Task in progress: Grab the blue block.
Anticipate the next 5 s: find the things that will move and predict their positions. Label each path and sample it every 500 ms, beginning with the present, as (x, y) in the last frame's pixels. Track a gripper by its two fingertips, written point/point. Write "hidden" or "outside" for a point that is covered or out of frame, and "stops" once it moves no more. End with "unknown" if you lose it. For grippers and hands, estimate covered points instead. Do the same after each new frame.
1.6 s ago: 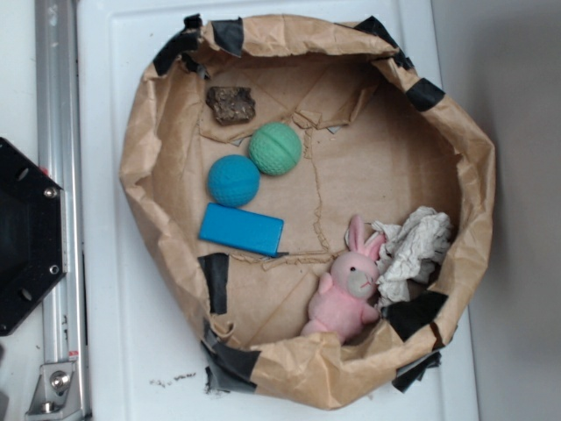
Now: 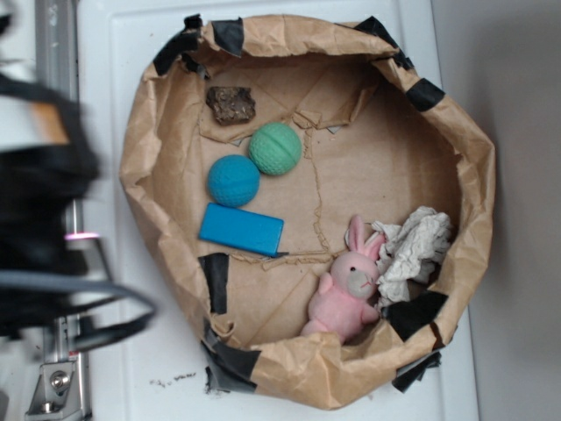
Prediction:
black robot gripper: outside outside (256, 239)/(289, 151) (238, 278)/(263, 189) (241, 276)/(264, 188) (240, 273)/(262, 185) (247, 270)/(266, 186) (250, 271)/(269, 192) (249, 271)/(267, 194) (250, 266)/(265, 198) (254, 255)/(263, 210)

